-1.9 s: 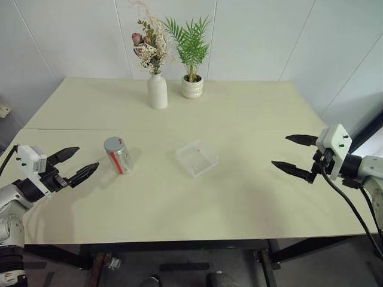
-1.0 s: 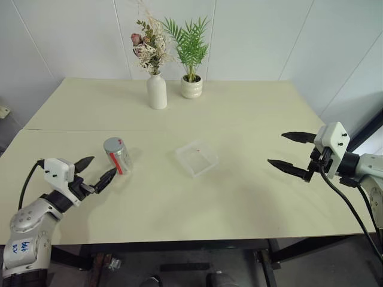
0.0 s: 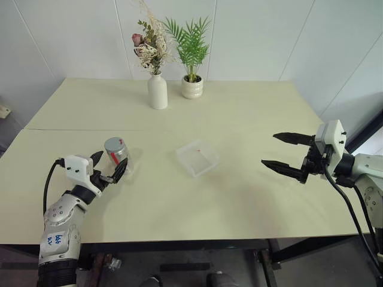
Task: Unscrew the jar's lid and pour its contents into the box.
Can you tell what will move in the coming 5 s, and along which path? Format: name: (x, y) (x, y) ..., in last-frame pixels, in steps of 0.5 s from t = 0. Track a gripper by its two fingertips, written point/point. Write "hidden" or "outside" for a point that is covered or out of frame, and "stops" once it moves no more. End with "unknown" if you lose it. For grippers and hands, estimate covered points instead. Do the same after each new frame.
silver jar with red stripe: (119, 157) (119, 157) (120, 157) (129, 149) (139, 141) (165, 136) (186, 144) (201, 150) (205, 148) (206, 146) (208, 144)
grey round jar lid: (114, 145) (115, 145) (115, 145) (125, 136) (136, 127) (163, 119) (186, 127) (202, 133) (206, 132) (206, 130) (208, 127)
left gripper: (104, 151)/(127, 158) (107, 146)/(132, 152) (108, 144)/(132, 149) (121, 134)/(141, 141) (134, 124)/(150, 133) (163, 120)/(175, 130) (186, 126)/(196, 140) (202, 132)/(211, 148) (206, 130)/(214, 148) (206, 129)/(215, 145) (207, 126)/(216, 142)
right gripper: (272, 136)/(261, 160) (264, 135)/(256, 161) (264, 136)/(256, 162) (269, 134)/(260, 161) (274, 133)/(264, 161) (276, 122)/(260, 150) (246, 119)/(229, 144) (220, 117)/(202, 139) (213, 115)/(192, 135) (211, 113)/(188, 130) (208, 112)/(184, 128)

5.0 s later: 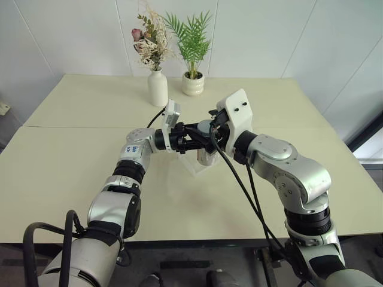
silver jar with red stripe: (208, 144) (208, 145) (209, 146) (210, 148) (212, 149) (213, 150) (215, 150) (215, 150) (213, 150) (213, 148) (208, 148)
grey round jar lid: (208, 127) (208, 128) (209, 130) (211, 131) (213, 132) (215, 132) (217, 133) (217, 133) (216, 133) (215, 131) (208, 131)
left gripper: (207, 126)/(216, 142) (208, 127)/(217, 144) (208, 128)/(217, 145) (210, 130)/(219, 147) (213, 131)/(221, 149) (214, 131)/(223, 149) (216, 131)/(225, 150) (217, 131)/(225, 150) (216, 131)/(224, 150) (214, 129)/(223, 148) (208, 130)/(217, 147)
right gripper: (208, 112)/(184, 128) (207, 113)/(187, 128) (206, 115)/(190, 129) (204, 117)/(193, 133) (204, 119)/(196, 136) (205, 120)/(199, 138) (205, 120)/(202, 140) (205, 121)/(202, 140) (204, 121)/(200, 150) (202, 119)/(199, 149) (193, 110)/(188, 144)

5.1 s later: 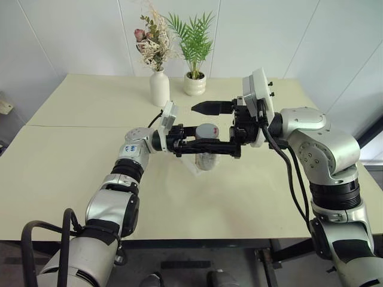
silver jar with red stripe: (206, 148) (207, 147) (208, 145) (208, 144) (207, 145) (205, 146) (205, 147) (202, 143) (200, 141) (203, 142) (203, 143)
grey round jar lid: (207, 131) (208, 129) (209, 128) (210, 127) (209, 128) (208, 130) (207, 130) (203, 126) (200, 124) (205, 125) (205, 126)
left gripper: (207, 130)/(216, 147) (207, 128)/(216, 146) (208, 127)/(217, 145) (208, 126)/(217, 143) (207, 127)/(216, 145) (206, 129)/(215, 146) (206, 129)/(215, 147) (202, 125)/(211, 142) (200, 123)/(209, 139) (204, 124)/(213, 141) (204, 125)/(213, 142)
right gripper: (191, 108)/(186, 143) (195, 106)/(187, 138) (197, 108)/(187, 137) (199, 111)/(187, 136) (199, 110)/(187, 134) (199, 108)/(187, 132) (203, 109)/(191, 135) (212, 111)/(202, 138) (234, 100)/(220, 124) (196, 94)/(180, 117) (192, 101)/(180, 126)

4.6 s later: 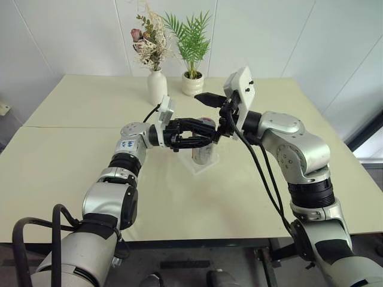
right gripper: (194, 96)/(178, 120) (192, 103)/(180, 128) (189, 109)/(182, 135) (187, 113)/(183, 139) (187, 113)/(184, 137) (192, 112)/(188, 135) (210, 110)/(204, 132) (222, 106)/(215, 129) (212, 101)/(203, 125) (200, 103)/(189, 125) (196, 107)/(187, 130)

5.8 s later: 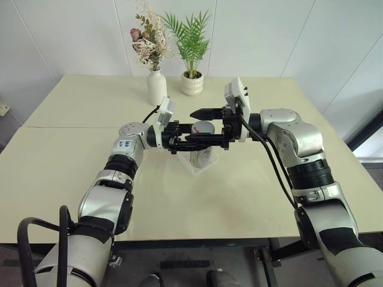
silver jar with red stripe: (202, 146) (201, 145) (201, 145) (201, 144) (201, 143) (200, 141) (200, 141) (199, 153) (197, 165) (198, 149) (197, 134)
grey round jar lid: (203, 128) (202, 127) (202, 127) (202, 126) (201, 125) (200, 122) (200, 121) (213, 96) (230, 68) (238, 80) (250, 96)
left gripper: (202, 128)/(211, 145) (202, 127)/(211, 144) (202, 127)/(211, 144) (201, 126)/(211, 143) (201, 125)/(210, 141) (199, 122)/(209, 139) (199, 122)/(209, 139) (199, 135)/(208, 153) (198, 147)/(207, 165) (198, 130)/(208, 149) (195, 114)/(207, 132)
right gripper: (190, 115)/(185, 138) (188, 119)/(185, 137) (188, 119)/(186, 135) (188, 117)/(186, 133) (187, 116)/(186, 132) (185, 114)/(184, 130) (185, 114)/(185, 130) (199, 87)/(197, 106) (213, 55)/(210, 75) (224, 68)/(219, 86) (238, 85)/(231, 100)

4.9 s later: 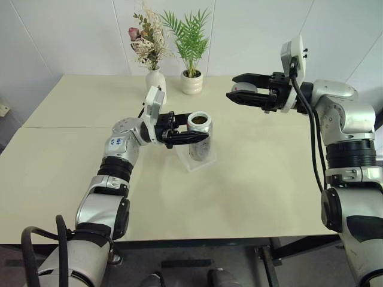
silver jar with red stripe: (199, 136) (192, 122) (187, 113) (182, 112) (180, 113) (180, 114) (185, 109) (185, 118) (186, 120) (187, 119) (189, 117)
grey round jar lid: (244, 90) (254, 125) (261, 154) (265, 167) (265, 170) (266, 172) (266, 172) (268, 172) stops
left gripper: (198, 117)/(209, 135) (189, 103)/(203, 118) (182, 94)/(198, 107) (177, 94)/(193, 106) (177, 95)/(192, 108) (178, 96)/(192, 110) (192, 94)/(200, 115) (199, 106)/(199, 127) (202, 114)/(193, 131) (204, 119)/(186, 127) (205, 121)/(183, 124)
right gripper: (232, 79)/(226, 94) (248, 115)/(237, 126) (261, 143)/(247, 150) (269, 154)/(252, 159) (266, 141)/(249, 155) (270, 120)/(252, 143) (270, 125)/(259, 152) (275, 128)/(268, 157) (276, 132)/(269, 161) (275, 134)/(266, 163) (275, 135)/(266, 163)

